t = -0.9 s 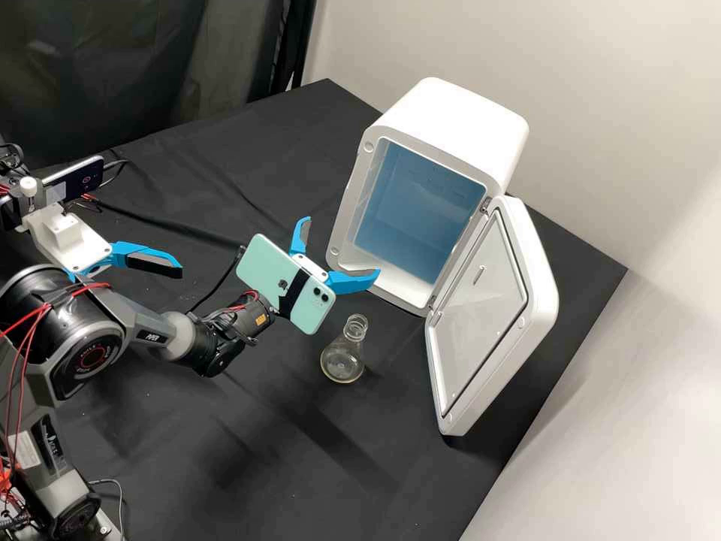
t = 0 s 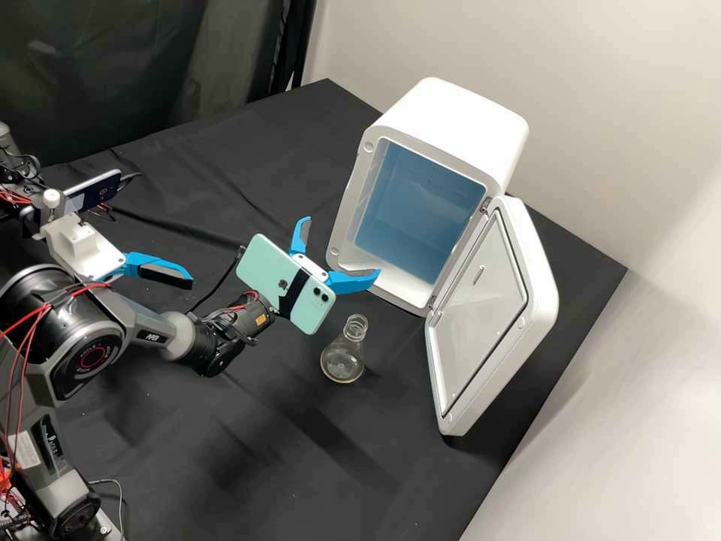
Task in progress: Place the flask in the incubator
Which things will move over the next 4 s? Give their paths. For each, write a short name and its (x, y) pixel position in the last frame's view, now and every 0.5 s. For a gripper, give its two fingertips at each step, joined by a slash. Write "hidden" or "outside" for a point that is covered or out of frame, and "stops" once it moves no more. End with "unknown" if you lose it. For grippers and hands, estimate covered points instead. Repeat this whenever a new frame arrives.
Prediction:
left gripper: (193, 287)/(126, 323) (194, 296)/(128, 335) (213, 293)/(149, 336) (227, 283)/(165, 332) (227, 278)/(163, 328) (223, 275)/(156, 326) (219, 272)/(149, 323) stops
right gripper: (310, 218)/(380, 270) (310, 218)/(380, 270) (310, 218)/(380, 270) (310, 218)/(380, 270) (310, 218)/(380, 270) (310, 218)/(380, 270) (310, 218)/(380, 270) (312, 225)/(380, 279) (315, 234)/(381, 290)

